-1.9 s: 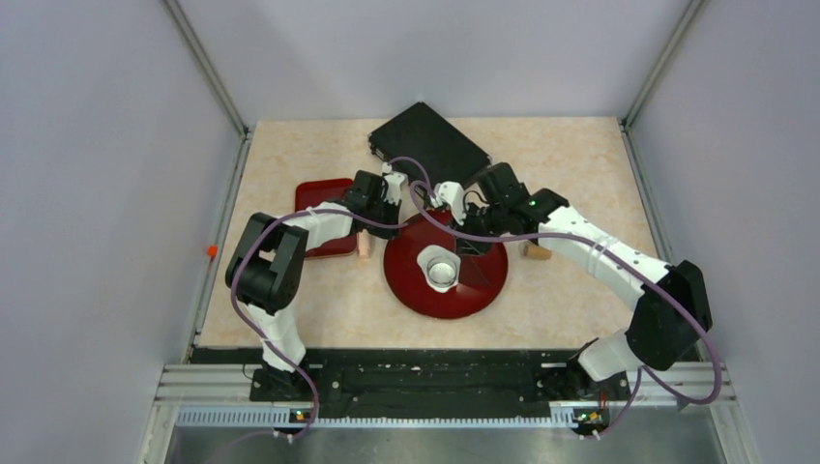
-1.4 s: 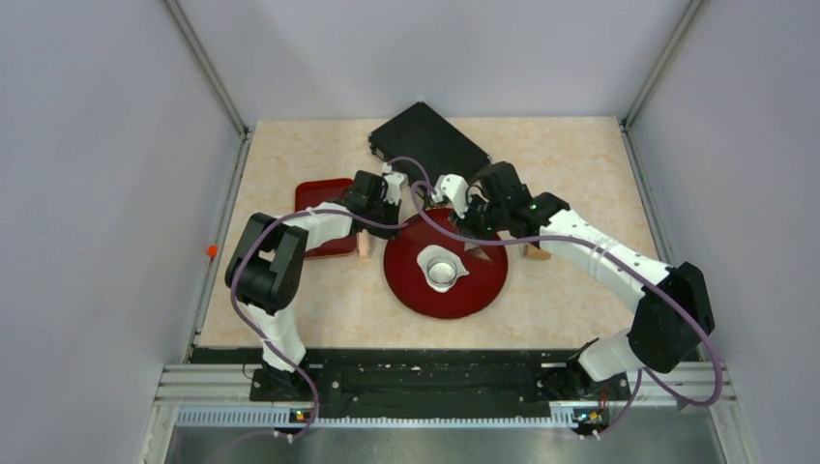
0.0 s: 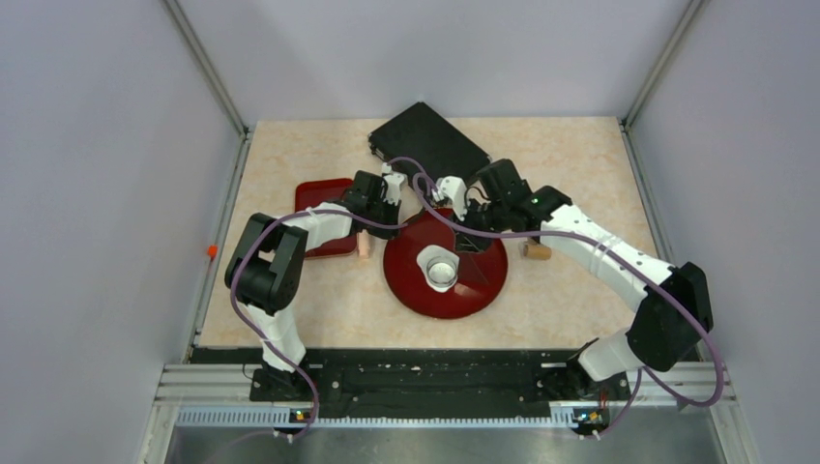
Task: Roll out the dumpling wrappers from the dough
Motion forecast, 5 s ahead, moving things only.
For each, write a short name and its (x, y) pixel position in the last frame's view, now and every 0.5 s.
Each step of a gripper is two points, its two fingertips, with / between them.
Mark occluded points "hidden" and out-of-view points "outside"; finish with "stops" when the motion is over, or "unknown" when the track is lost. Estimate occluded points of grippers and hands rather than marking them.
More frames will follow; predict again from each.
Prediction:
metal scraper with wooden handle: (470, 251) (471, 254) (473, 249) (476, 245) (479, 244) (479, 246) (470, 243) (462, 240) (454, 234) (447, 228) (445, 226)
robot's right gripper: (456, 246)/(457, 244) (457, 248)/(458, 245) (461, 243)/(462, 240) (461, 234)/(462, 232) (466, 232)/(467, 229) (466, 247)/(466, 244) (461, 245)/(462, 242) (452, 234)/(453, 232) (445, 226)/(446, 223) (434, 218)/(435, 216) (434, 212)/(435, 209)

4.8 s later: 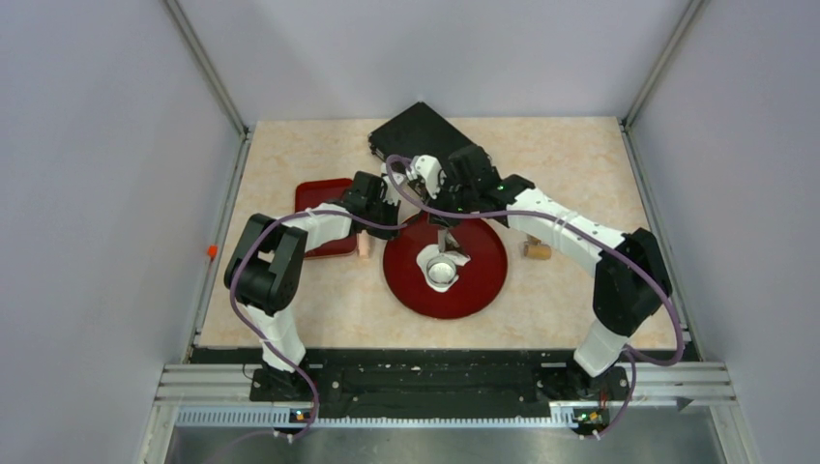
metal scraper with wooden handle: (443, 224) (449, 229) (457, 234) (465, 239) (456, 232) (443, 223) (432, 217) (425, 215) (418, 215) stops
robot's right gripper: (431, 217)/(432, 215) (448, 194)/(449, 191) (461, 243)/(462, 241) (451, 243)/(452, 240) (445, 227)/(446, 225) (428, 221)/(429, 218) (416, 217)/(417, 214) (409, 216)/(410, 213) (402, 209)/(403, 207) stops

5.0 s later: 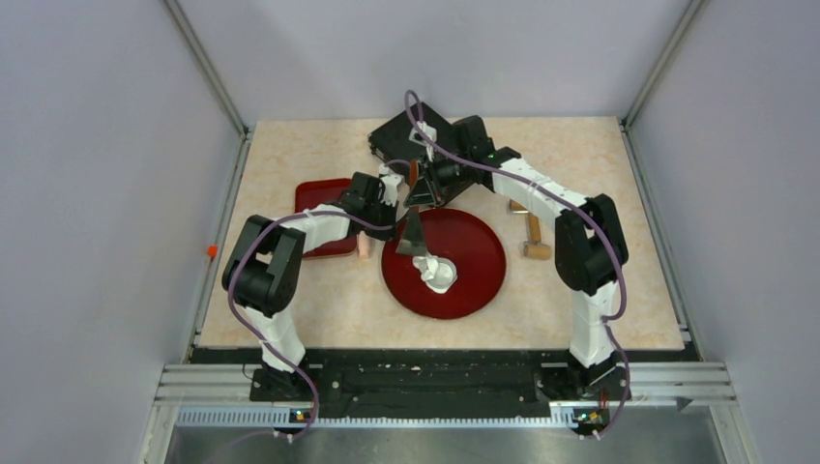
metal scraper with wooden handle: (413, 215) (408, 215) (404, 216) (401, 220) (399, 226) (405, 209) (416, 208) (425, 209) (421, 215) (417, 221) (409, 231)
white dough trimming: (430, 268) (429, 266) (427, 266) (426, 267) (426, 266) (425, 265) (425, 265) (425, 265) (423, 266) (418, 272) (413, 283)
robot's right gripper: (404, 205)/(405, 203) (400, 206)/(401, 204) (392, 210)/(393, 209) (389, 212)/(390, 211) (387, 223)/(387, 222) (397, 194)/(398, 192) (423, 184)/(424, 183) (418, 191)/(419, 190) (415, 205)/(417, 204) (409, 208)/(411, 207) (393, 224)/(394, 223)

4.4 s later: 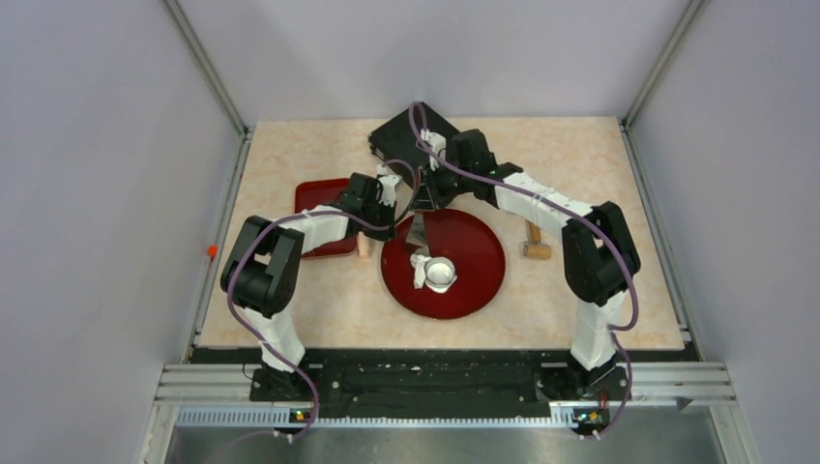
metal scraper with wooden handle: (418, 219) (410, 230) (409, 244) (420, 260) (435, 264) (450, 253) (465, 243) (474, 239) (471, 246) (469, 254) (470, 255)
white dough trimming: (419, 270) (414, 282) (414, 293) (425, 304) (439, 308) (450, 303) (460, 297) (467, 293) (469, 292) stops
robot's right gripper: (410, 208)/(411, 207) (393, 224)/(395, 222) (393, 234)/(394, 233) (406, 258)/(407, 256) (428, 273)/(428, 270) (461, 263)/(461, 260) (466, 233)/(466, 230) (455, 246)/(454, 244) (450, 267)/(450, 264) (450, 258)/(450, 256) (452, 251)/(453, 248)

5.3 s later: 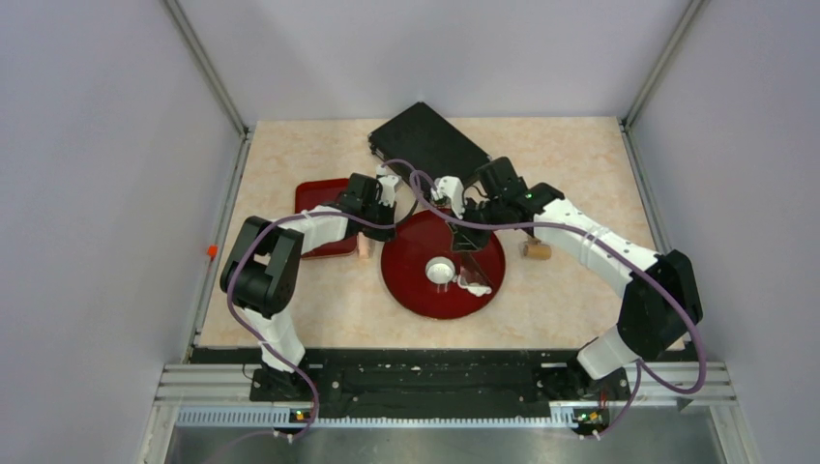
metal scraper with wooden handle: (470, 254) (475, 226) (477, 219) (477, 215) (545, 210) stops
metal ring cutter: (441, 270) (441, 270) (441, 270) (441, 270) (441, 270) (441, 270) (441, 270) (441, 270) (434, 261) (417, 236) (400, 212)
white dough trimming: (475, 287) (480, 250) (478, 239) (473, 235) stops
robot's left gripper: (393, 234)/(393, 234) (393, 234)/(393, 234) (393, 234)/(393, 234) (393, 234)/(393, 234) (378, 225)/(404, 234) (421, 222)/(437, 241) (424, 243)/(434, 258) (425, 245)/(436, 260) (427, 250)/(435, 262) (433, 260)/(433, 260) (418, 200)/(418, 200)
robot's right gripper: (454, 245)/(455, 242) (462, 214)/(463, 212) (459, 195)/(461, 193) (468, 199)/(470, 197) (542, 186)/(544, 185) (554, 192)/(557, 191) stops

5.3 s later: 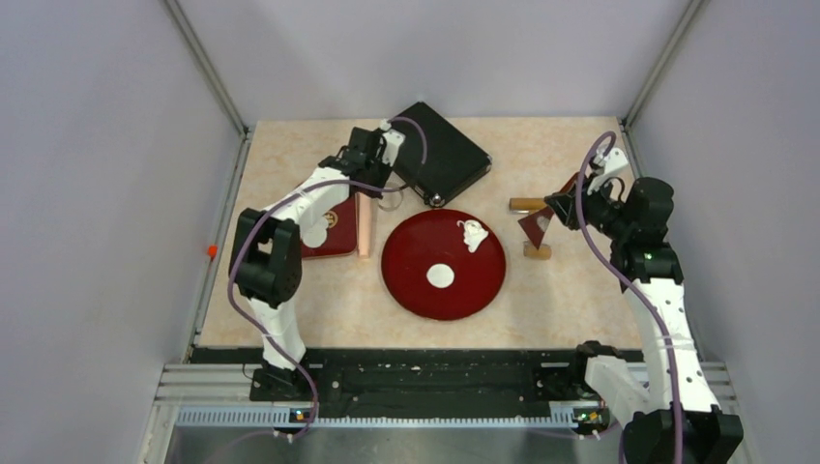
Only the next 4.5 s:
metal scraper with wooden handle: (547, 214) (527, 221) (489, 234) (479, 238) (474, 234) (464, 239) (463, 246) (462, 248) (459, 247) (456, 242)
robot's left gripper: (380, 189)/(380, 189) (377, 194)/(381, 196) (375, 199)/(392, 209) (386, 235)/(394, 241) (392, 238)/(392, 238) stops
robot's right gripper: (548, 196)/(551, 195) (530, 198)/(531, 197) (488, 214)/(489, 214) (478, 217)/(479, 217) (475, 216)/(476, 215) (466, 221)/(467, 221) (464, 227)/(464, 227) (462, 228)/(462, 228) (459, 228)/(459, 229) (458, 222)/(458, 222)

